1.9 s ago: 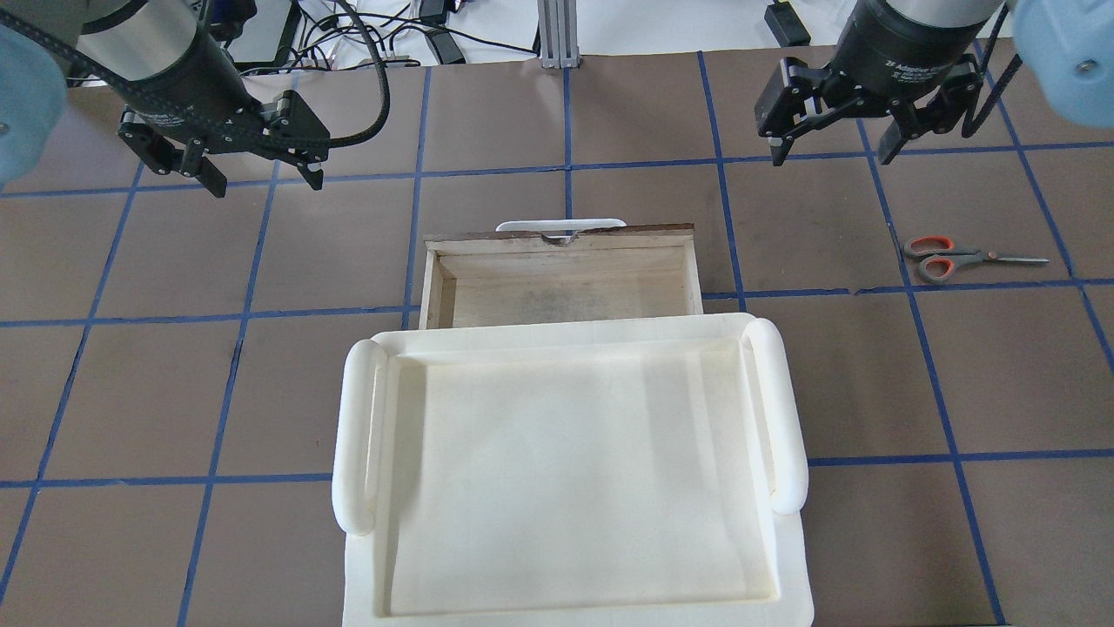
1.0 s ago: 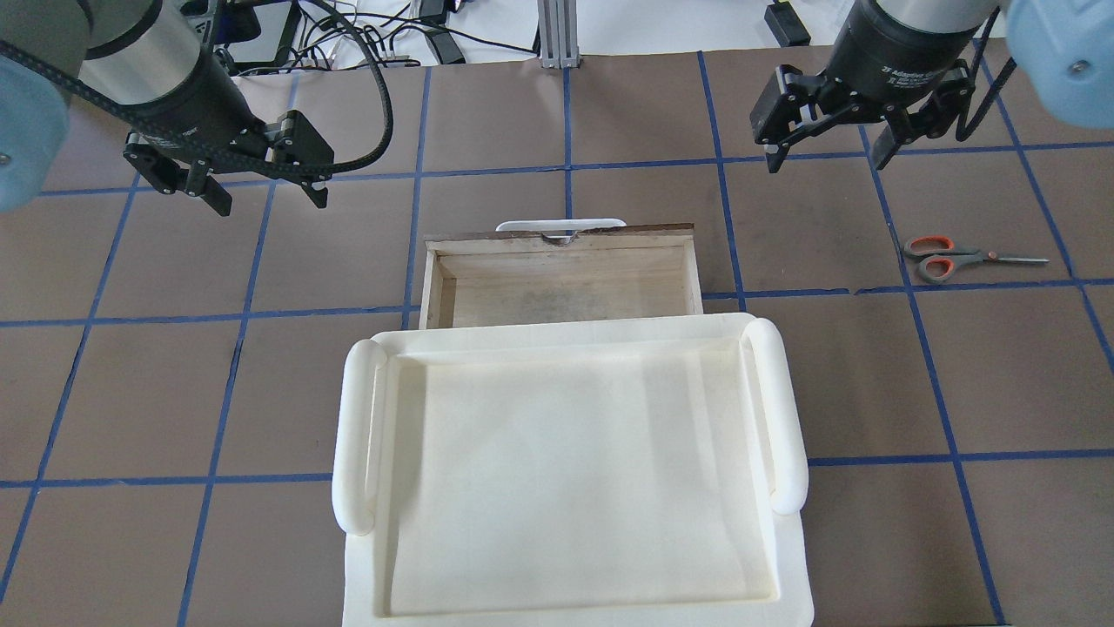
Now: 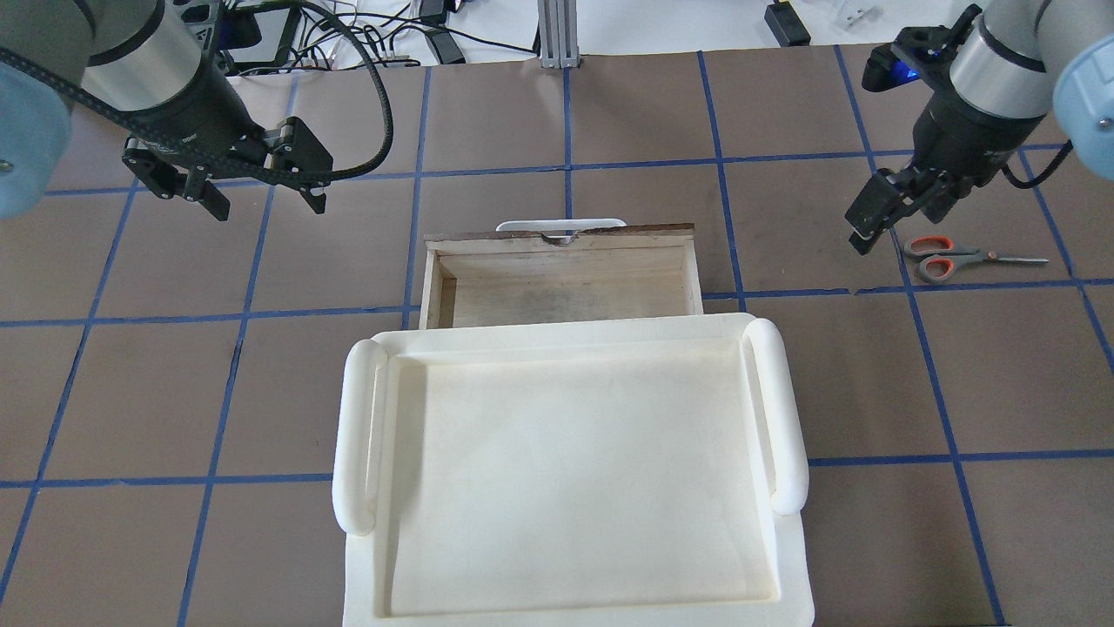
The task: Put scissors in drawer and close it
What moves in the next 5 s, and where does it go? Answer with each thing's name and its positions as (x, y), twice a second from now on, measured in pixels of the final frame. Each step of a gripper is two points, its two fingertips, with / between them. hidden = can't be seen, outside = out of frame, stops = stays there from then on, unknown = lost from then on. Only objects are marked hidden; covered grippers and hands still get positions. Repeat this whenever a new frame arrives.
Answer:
orange and grey scissors: (973, 258) (973, 258) (973, 258) (973, 258) (973, 258) (973, 258) (973, 258) (974, 261) (975, 262) (975, 257) (970, 234)
right gripper: (858, 249)/(931, 219) (956, 273)/(992, 247) (1013, 281)/(1027, 252) (1018, 285)/(1020, 247) (1004, 289)/(1003, 248) (996, 289)/(995, 250) (994, 286)/(992, 252) (994, 279)/(993, 256) (995, 272)/(995, 258) (997, 265)/(997, 251) (994, 241)/(994, 227)

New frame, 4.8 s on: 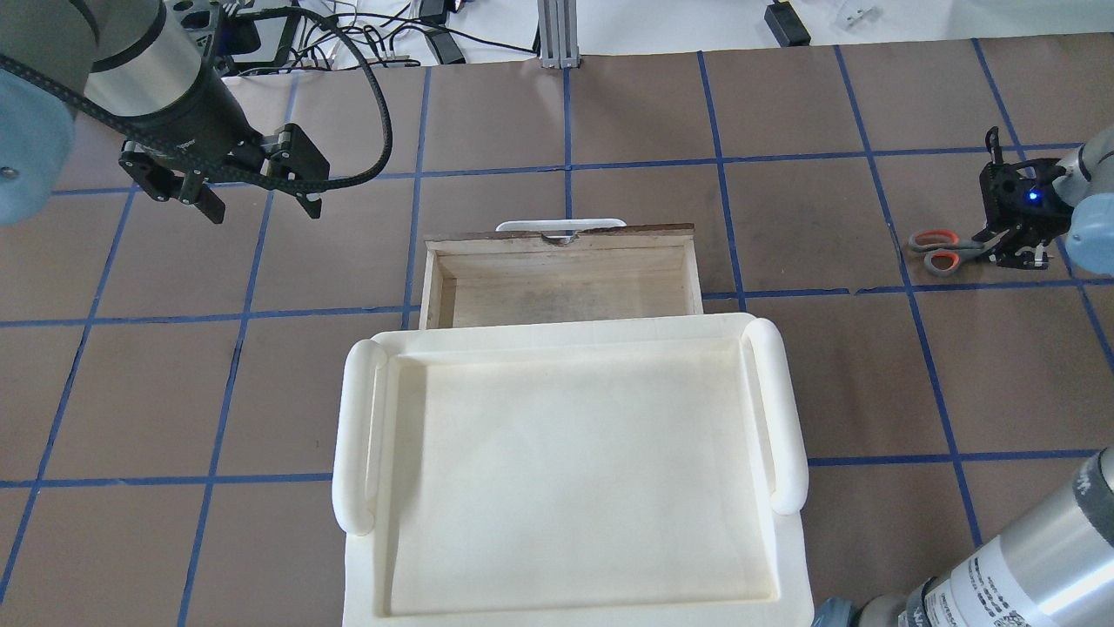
orange and grey scissors: (977, 251) (958, 205) (932, 163) (787, 176) (650, 197) (558, 261) (544, 285) (543, 296) (543, 308) (543, 317) (543, 322)
right gripper: (999, 258)/(999, 244) (986, 210)/(985, 196) (963, 166)/(961, 152) (817, 179)/(816, 165) (679, 200)/(677, 185) (582, 266)/(580, 250) (565, 288)/(564, 273) (564, 301)/(562, 285) (563, 314)/(561, 298) (562, 319)/(560, 300) (561, 315)/(559, 289)

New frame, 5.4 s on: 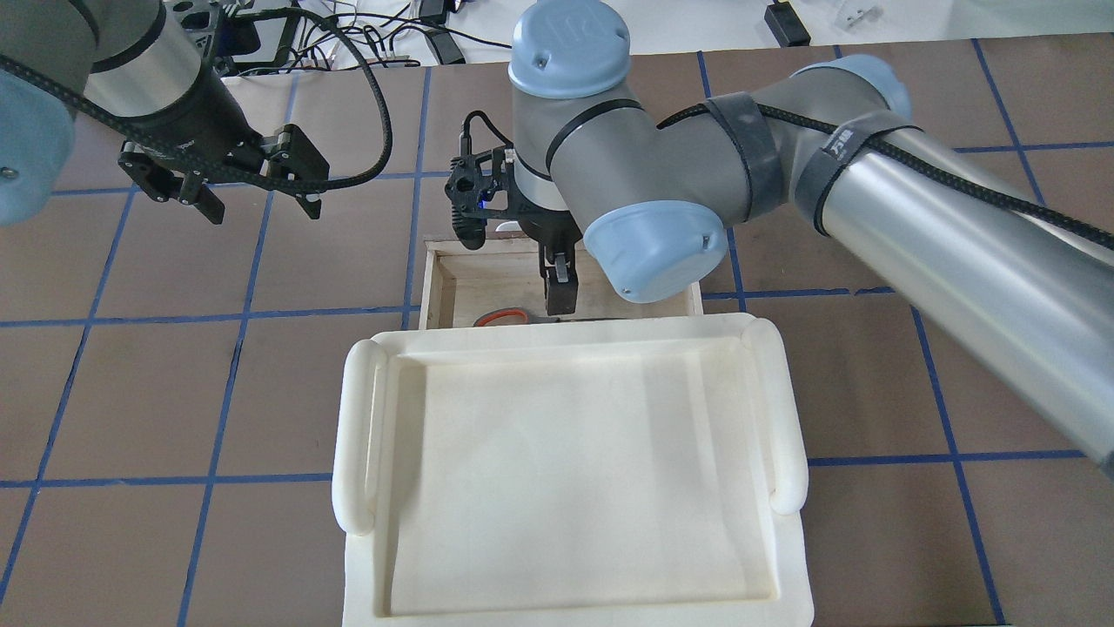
left gripper: (218, 221)/(315, 216) (218, 221)/(315, 216) (220, 219)/(316, 213) (237, 206)/(331, 199) (264, 187)/(354, 180) (352, 177)/(434, 171) (422, 183)/(497, 178) (463, 206)/(535, 201) (482, 225)/(552, 218) (476, 232)/(548, 222) (473, 236)/(547, 225)
right gripper: (560, 312)/(559, 280) (677, 232)/(684, 207) (773, 174)/(793, 152) (789, 172)/(839, 151) (765, 180)/(856, 165) (763, 184)/(863, 176) (768, 189)/(869, 184) (775, 193)/(877, 191) stops

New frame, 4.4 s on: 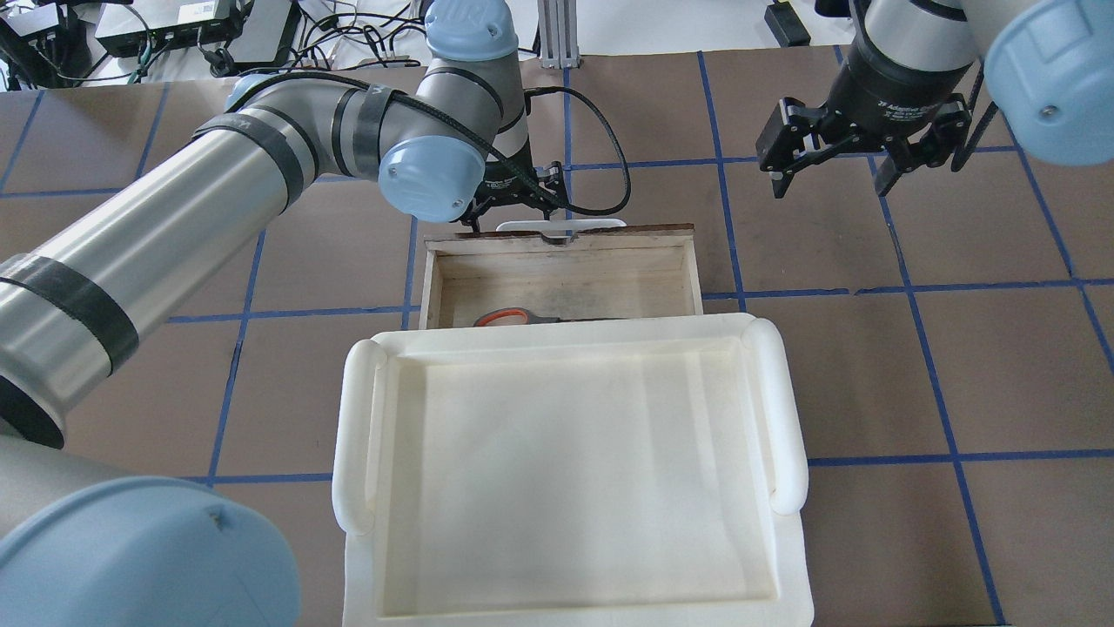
wooden drawer with white handle: (560, 296) (560, 298) (560, 302) (560, 308) (560, 308) (562, 312) (562, 322) (562, 331) (562, 333) (562, 337) (562, 349)
left gripper: (477, 232)/(548, 221) (474, 235)/(547, 224) (472, 241)/(547, 228) (470, 245)/(545, 233) (471, 246)/(546, 233) (475, 253)/(553, 239) (474, 262)/(552, 248) (472, 270)/(552, 255) (472, 272)/(549, 256) (471, 276)/(548, 260) (470, 288)/(548, 271)

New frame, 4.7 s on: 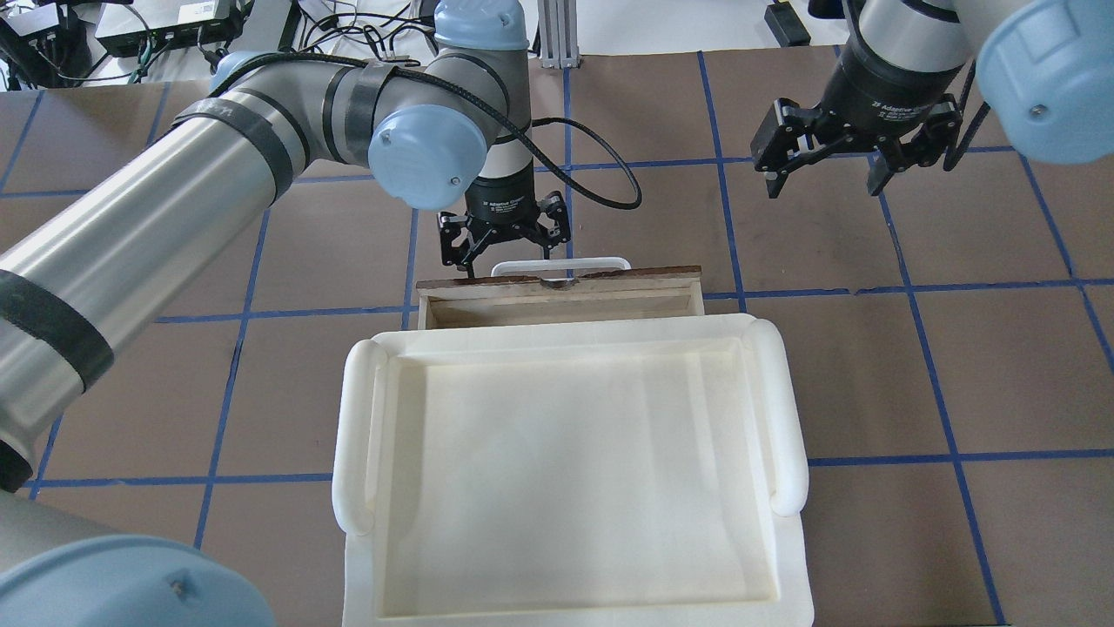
wooden drawer with white handle: (562, 340) (562, 355) (562, 371) (564, 383) hidden hidden hidden hidden hidden hidden hidden
left gripper: (470, 279)/(548, 261) (469, 293)/(548, 277) (469, 307)/(547, 294) (471, 321)/(549, 309) (473, 331)/(554, 321) (474, 336)/(555, 327) (469, 329)/(550, 320) (464, 322)/(544, 313) (413, 237)/(497, 230) (322, 160)/(411, 154) (248, 138)/(340, 136)

